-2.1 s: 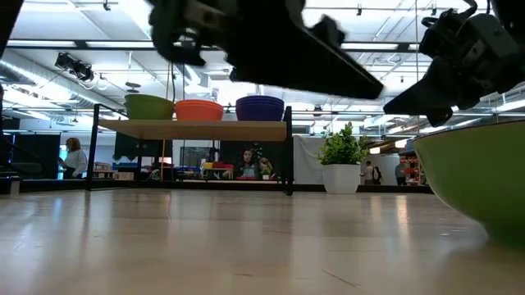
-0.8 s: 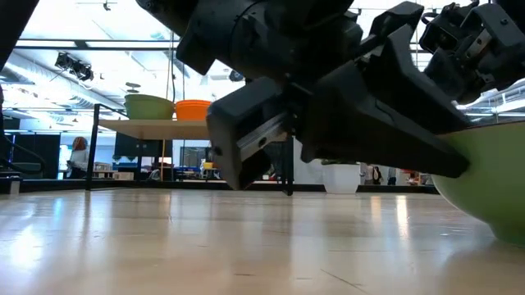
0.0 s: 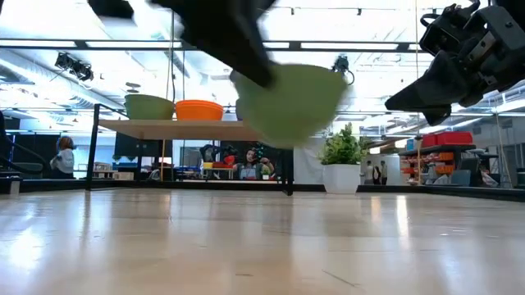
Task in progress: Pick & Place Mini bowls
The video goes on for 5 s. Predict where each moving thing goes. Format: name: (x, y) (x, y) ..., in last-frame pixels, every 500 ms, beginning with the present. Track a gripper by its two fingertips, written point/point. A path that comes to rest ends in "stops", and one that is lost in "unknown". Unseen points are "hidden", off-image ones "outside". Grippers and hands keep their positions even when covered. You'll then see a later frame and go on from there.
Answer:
green mini bowl: (290, 104) (170, 48) (153, 41) (140, 36) (147, 63) (150, 80) (152, 85) (153, 91) (152, 95) stops
robot's left gripper: (275, 80)/(274, 80) (177, 31)/(177, 30) (162, 39)/(162, 39) (155, 25)/(156, 25) (160, 56)/(160, 56) (162, 76)/(162, 76) (166, 78)/(166, 78) (169, 84)/(169, 84) (170, 92)/(170, 92) stops

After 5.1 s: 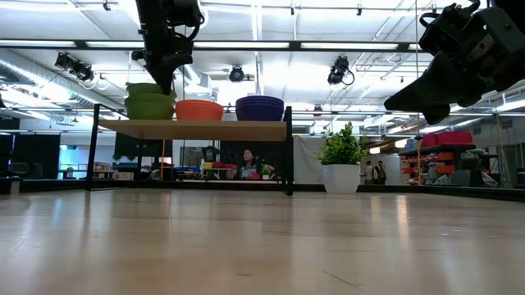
robot's left gripper: (167, 93)/(168, 93) (168, 93)/(169, 93) (167, 93)/(168, 93) (168, 93)/(169, 93) (169, 94)/(169, 94) (168, 99)/(168, 99) (168, 100)/(170, 100) (161, 84)/(170, 85) (142, 38)/(150, 34) (151, 47)/(148, 40) (138, 57)/(138, 56)

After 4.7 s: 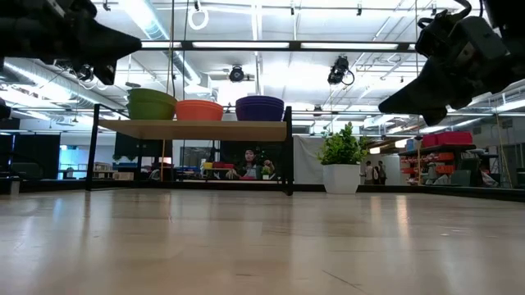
robot's left gripper: (142, 46)/(141, 43) (138, 60)/(138, 59) (144, 64)/(144, 64) (139, 71)/(139, 71) stops
robot's right gripper: (380, 107)/(380, 107) (378, 109)/(378, 109) (380, 113)/(379, 114) (387, 120)/(386, 121) (392, 86)/(392, 86) (407, 84)/(407, 84) (411, 71)/(411, 71) (426, 66)/(426, 66) (427, 65)/(425, 66) (428, 59)/(426, 60) (421, 64)/(420, 66)

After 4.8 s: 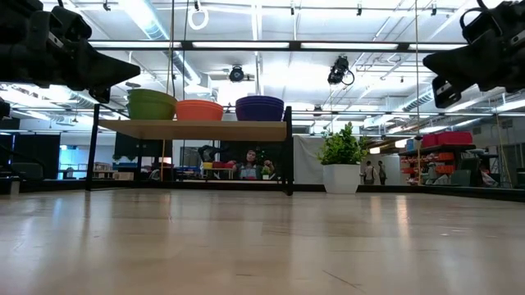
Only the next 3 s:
robot's right gripper: (427, 60)/(425, 62) (414, 69)/(413, 71) stops

